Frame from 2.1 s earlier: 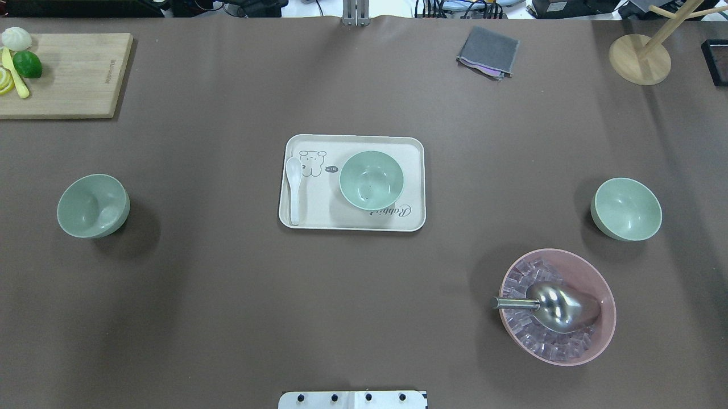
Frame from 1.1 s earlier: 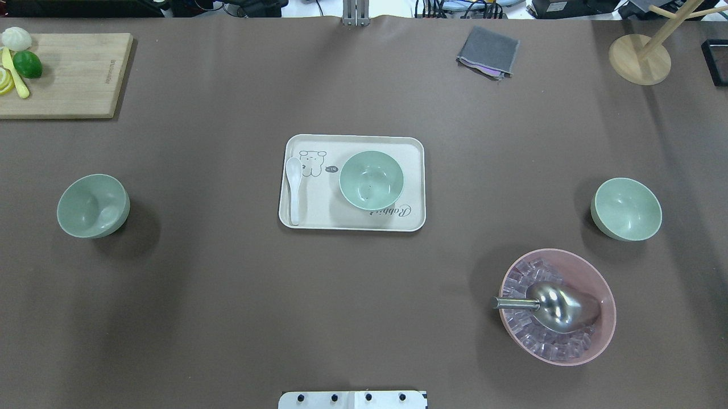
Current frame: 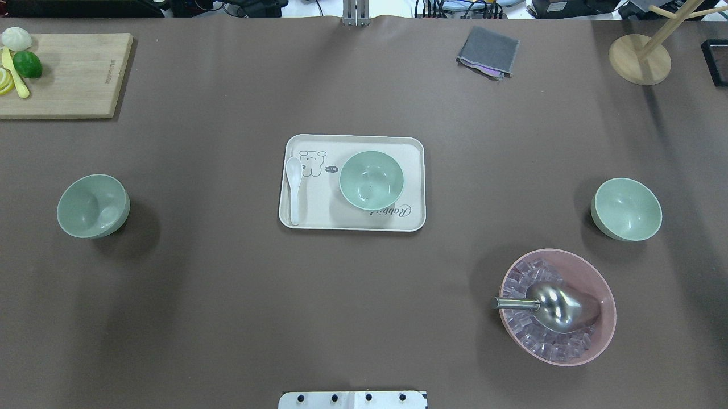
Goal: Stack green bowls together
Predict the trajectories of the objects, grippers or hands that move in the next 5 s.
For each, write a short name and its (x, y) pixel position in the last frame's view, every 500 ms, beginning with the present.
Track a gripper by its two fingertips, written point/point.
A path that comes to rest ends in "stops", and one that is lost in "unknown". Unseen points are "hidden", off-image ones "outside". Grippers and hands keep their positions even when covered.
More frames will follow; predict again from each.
green bowl: (93, 206) (93, 206) (93, 206) (93, 206) (93, 206) (93, 206) (93, 206) (93, 206) (93, 206) (94, 205) (108, 191)
robot's left gripper: outside outside outside outside/(5, 176) (16, 190)/(50, 196) (33, 198)/(69, 202) (40, 199)/(74, 204) (43, 197)/(77, 202) (57, 199)/(73, 201) (66, 199)/(67, 200) (78, 191)/(79, 191)
robot's right gripper: outside outside (712, 141)/outside (707, 152)/outside (702, 153)/outside stops

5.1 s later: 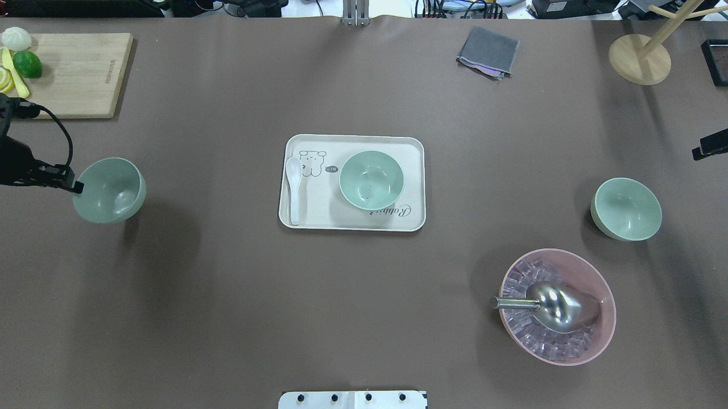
green bowl: (109, 190) (188, 182) (267, 175) (337, 170) (372, 172) (373, 174) stops
robot's left gripper: (81, 188)/(82, 188) (130, 170)/(131, 170) (225, 171)/(227, 171) (307, 178)/(308, 177) (340, 182)/(342, 181) (341, 184)/(343, 184) stops

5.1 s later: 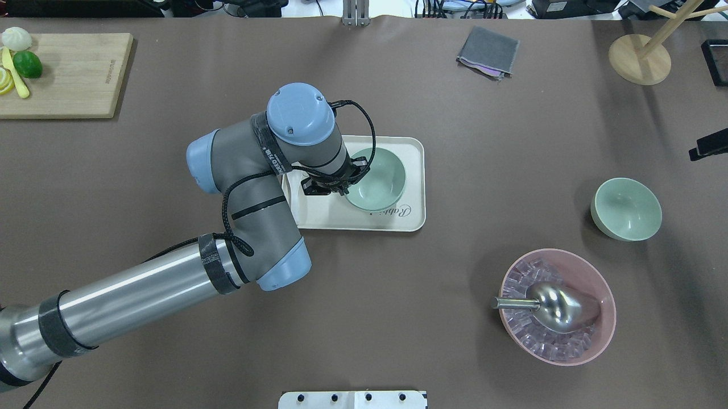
robot's left gripper: (343, 189)/(345, 188) (345, 189)/(346, 188) (346, 188)/(348, 187) (345, 188)/(349, 186) (337, 189)/(359, 181) (269, 187)/(312, 174) (126, 178)/(169, 178) (34, 171)/(74, 178) (24, 172)/(64, 179) stops
robot's right gripper: (697, 153)/outside (697, 153)/outside (697, 153)/outside (697, 153)/outside (697, 153)/outside (696, 156)/outside (689, 171)/outside (651, 187)/(693, 188) (636, 201)/(673, 201) (638, 208)/(669, 207) (647, 209)/(657, 209)

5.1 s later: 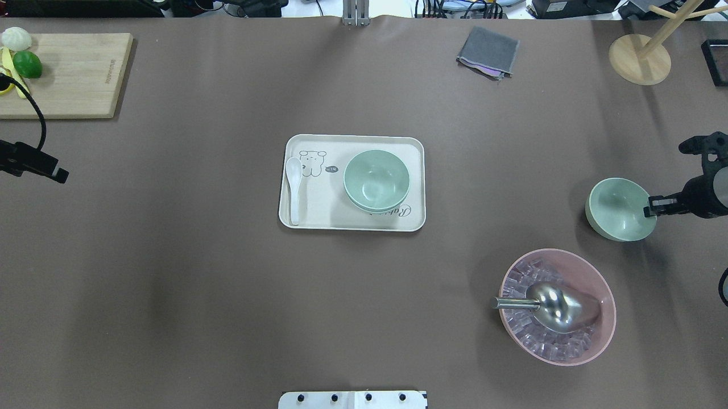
green bowl: (621, 209) (598, 192) (574, 175) (526, 147) (452, 137) (407, 148) (378, 163) (378, 168) (377, 175) stops
robot's left gripper: (24, 171)/(65, 178) (22, 170)/(63, 177) outside/(1, 170) outside outside stops
robot's right gripper: (648, 209)/(655, 209) (641, 202)/(643, 202) (604, 175)/(606, 175) (554, 142)/(556, 142) (480, 146)/(482, 147) (428, 162)/(430, 162) (413, 172)/(415, 173) (412, 176)/(414, 177) (410, 182)/(412, 183) stops

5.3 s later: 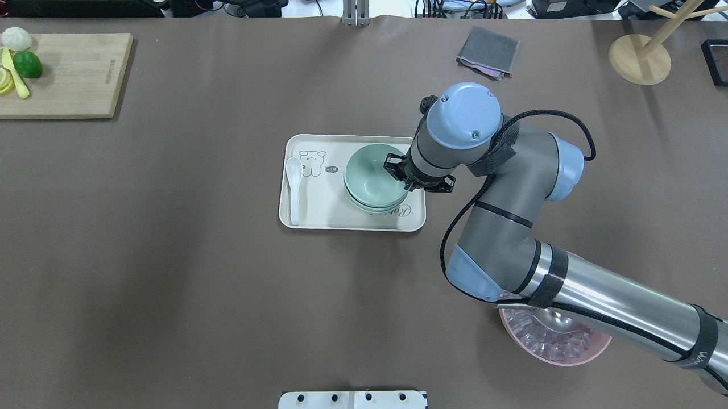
robot's right gripper: (411, 183)/(413, 184) (411, 182)/(413, 183) (409, 181)/(411, 182) (409, 181)/(411, 182) (408, 182)/(410, 183) (403, 177)/(419, 182) (390, 167)/(431, 179) (410, 153)/(453, 163) (479, 132)/(523, 140) (599, 120)/(645, 122) outside

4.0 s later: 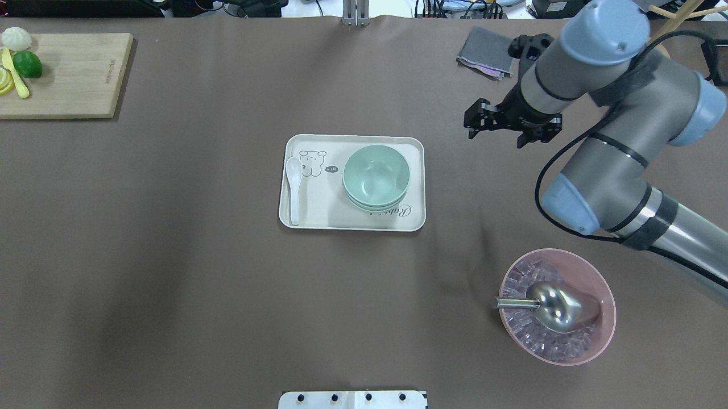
robot's right gripper: (472, 134)/(516, 142) (590, 119)/(635, 122) outside outside outside stops

